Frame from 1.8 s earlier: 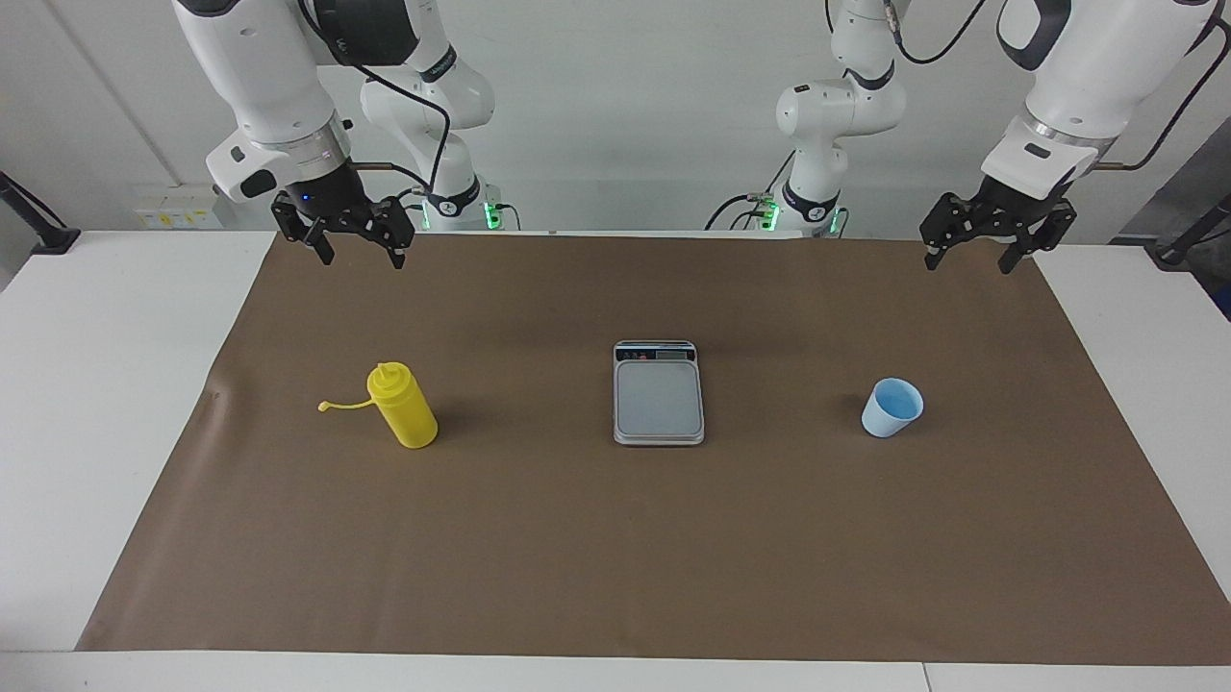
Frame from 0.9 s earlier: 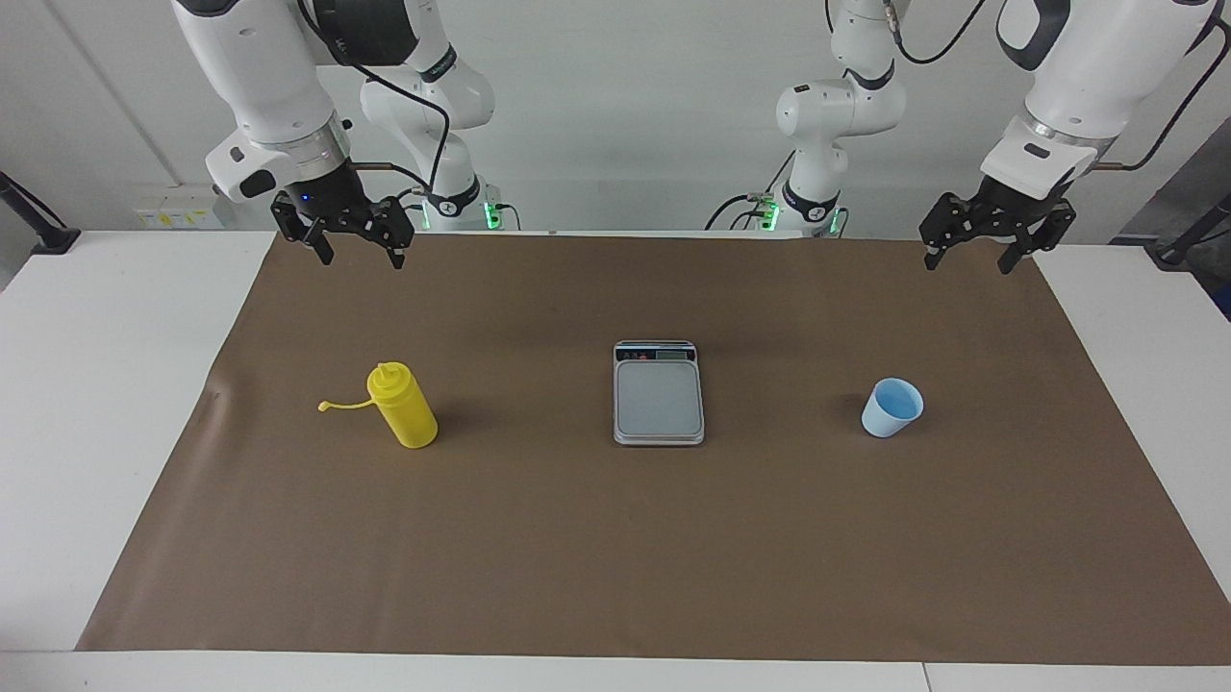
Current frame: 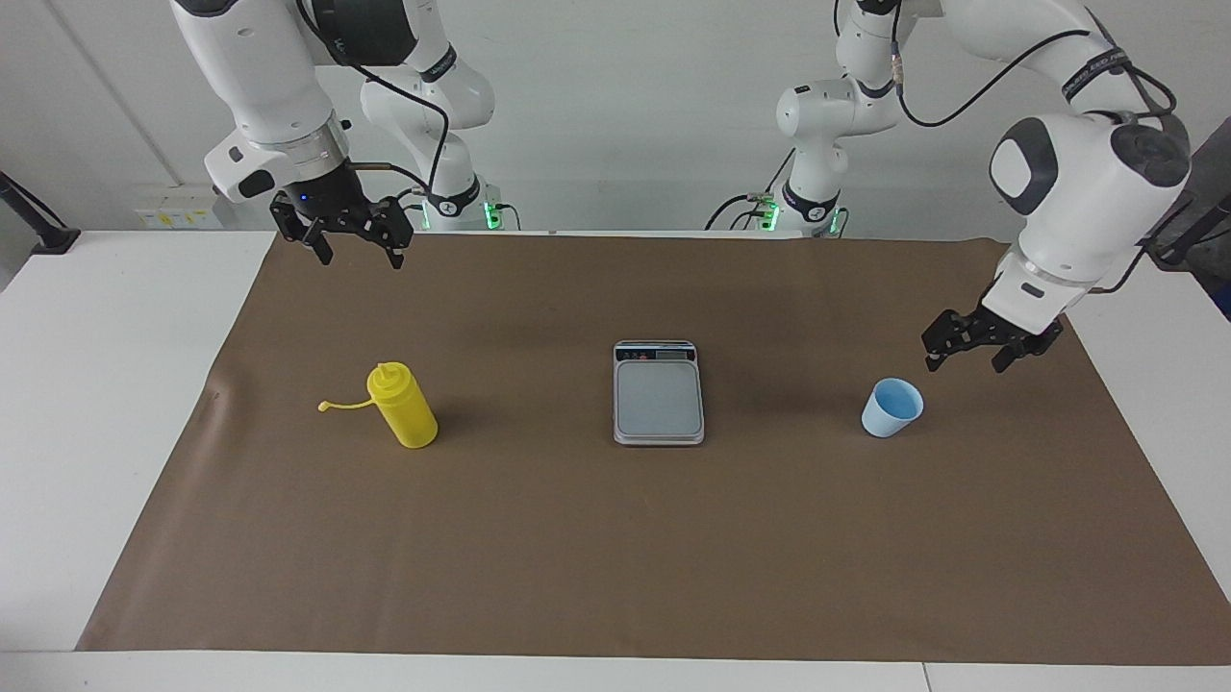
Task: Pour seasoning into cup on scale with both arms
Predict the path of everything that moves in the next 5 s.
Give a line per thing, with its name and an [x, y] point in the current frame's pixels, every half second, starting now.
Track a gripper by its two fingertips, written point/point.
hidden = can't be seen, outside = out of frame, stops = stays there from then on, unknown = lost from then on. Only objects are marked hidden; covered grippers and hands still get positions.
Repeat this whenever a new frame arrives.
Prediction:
light blue cup: [891, 408] [891, 408] [891, 408] [891, 408] [891, 409] [894, 406] [825, 375] [735, 377] [661, 381] [662, 387] [664, 392]
robot's left gripper: [937, 364]/[999, 364] [931, 399]/[985, 394] [908, 406]/[955, 394] [899, 404]/[944, 392] [890, 405]/[909, 400] [918, 403]/[919, 403] [838, 377]/[840, 377] [737, 375]/[739, 375] [676, 385]/[678, 385] [680, 390]/[682, 390] [677, 394]/[684, 395]

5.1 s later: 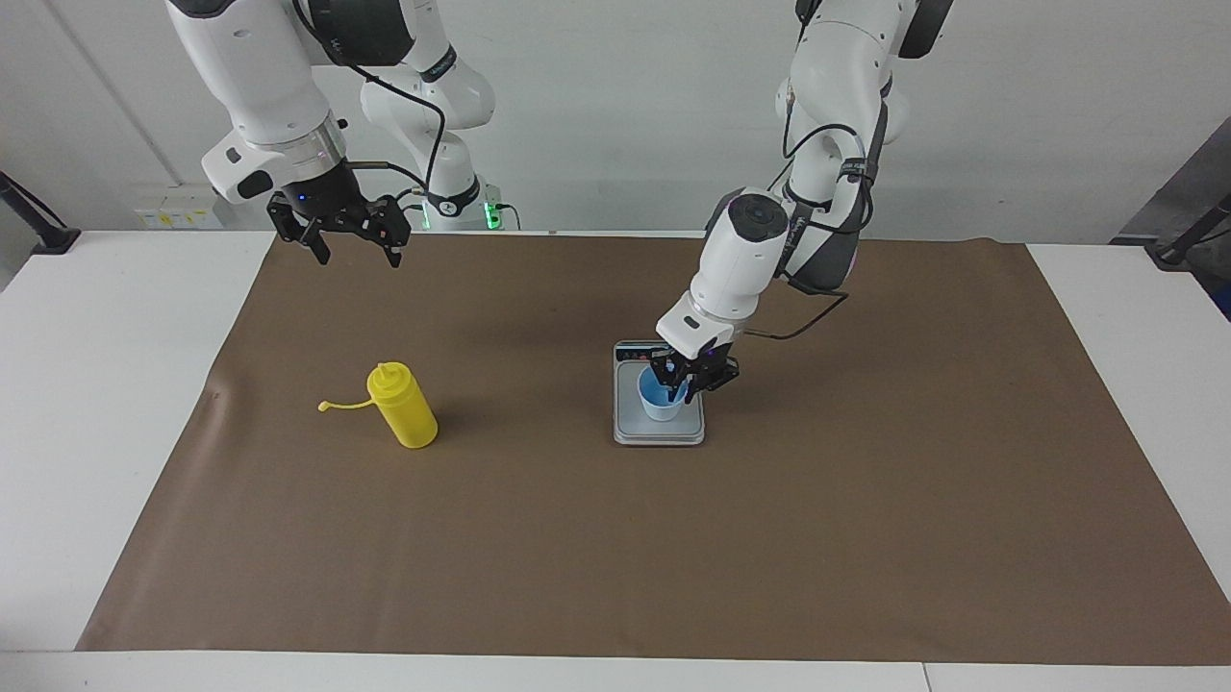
robot's left gripper: [671, 398]/[685, 400] [678, 391]/[733, 395] [782, 378]/[840, 373] [890, 318]/[954, 318] [916, 272]/[982, 272] [916, 274]/[980, 274] [929, 268]/[994, 267] stops
robot's right gripper: [327, 259]/[393, 262] [326, 257]/[390, 264] [312, 256]/[360, 281] [300, 282]/[318, 320] [291, 316]/[297, 358] [319, 345]/[318, 387] [359, 371]/[353, 415] [378, 377]/[368, 422] [411, 381]/[400, 426] [418, 390]/[408, 430] [426, 397]/[419, 423]

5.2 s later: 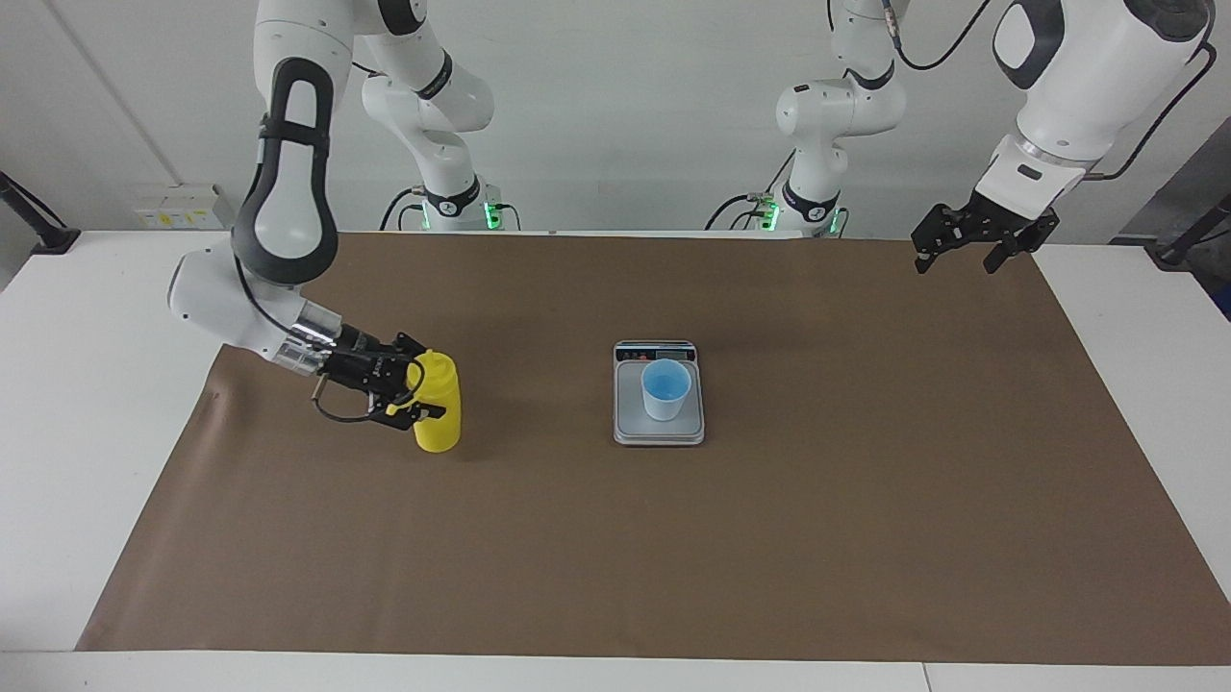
yellow squeeze bottle: [435, 402] [520, 404] [576, 398] [586, 404] [586, 413] [579, 417] [574, 422] [576, 421] [579, 419] [570, 413] [521, 398]
robot's right gripper: [454, 389]/[448, 415] [536, 395]/[532, 421] [594, 387]/[596, 410] [597, 396]/[605, 416] [591, 417]/[606, 434] [584, 413]/[603, 430] [578, 422]/[597, 438] [577, 422]/[596, 438] [583, 420]/[602, 435] [585, 412]/[601, 429] [531, 391]/[536, 413]

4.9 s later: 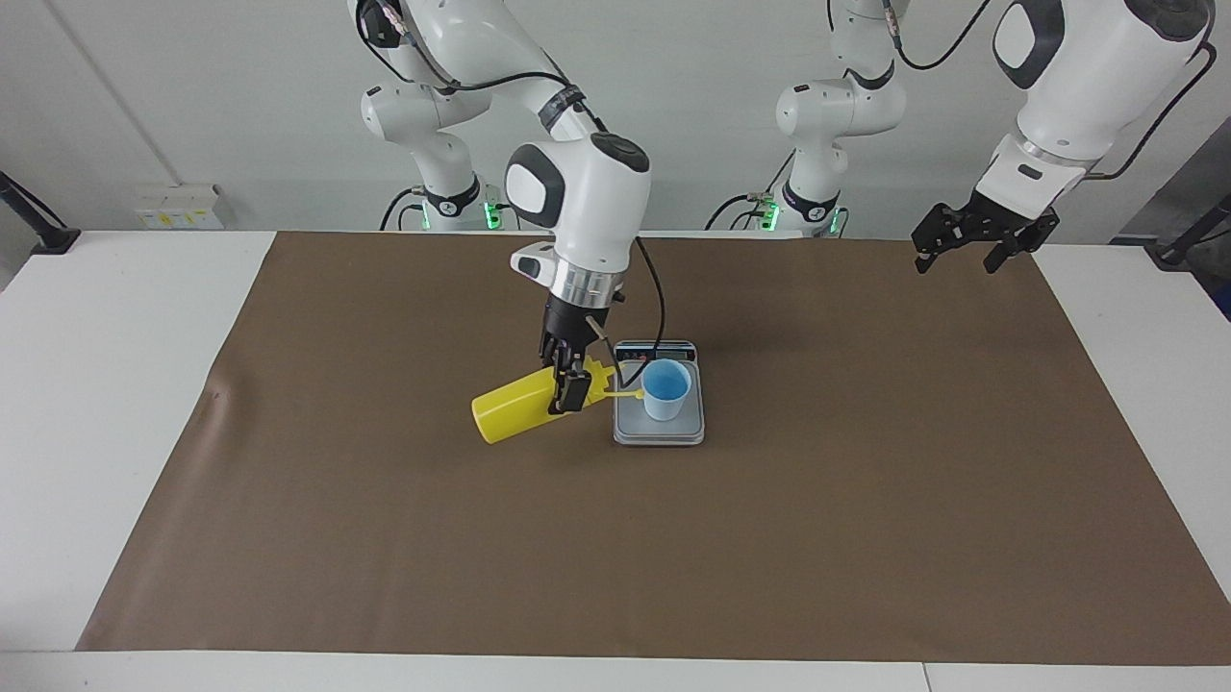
yellow squeeze bottle: [539, 402] [471, 388] [405, 386] [382, 396] stops
robot's right gripper: [547, 397]/[554, 417] [486, 381]/[484, 406] [424, 378]/[414, 404] [403, 386]/[391, 412] [400, 397]/[389, 422] [411, 384]/[399, 417] [391, 374]/[382, 415] [352, 382]/[341, 421] [320, 344]/[313, 382] [336, 295]/[352, 329] [370, 272]/[407, 296]

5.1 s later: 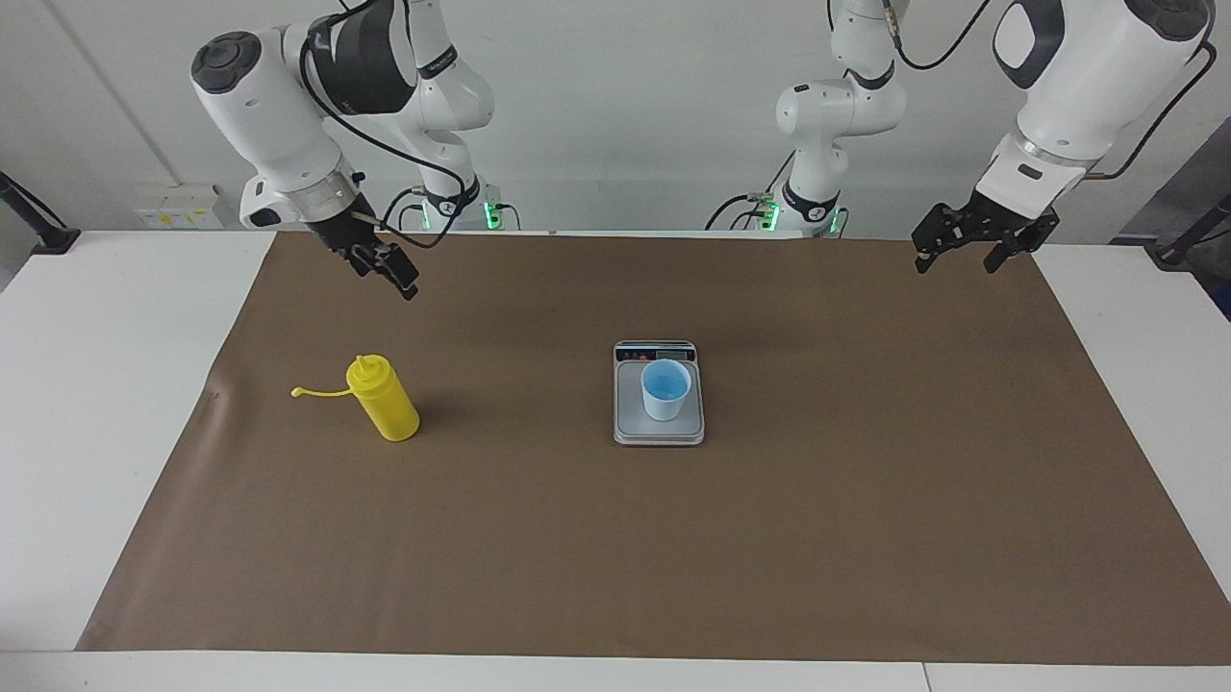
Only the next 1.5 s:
robot's right gripper: [366, 273]/[409, 294] [325, 266]/[387, 278] [317, 260]/[384, 268] [314, 265]/[384, 267]

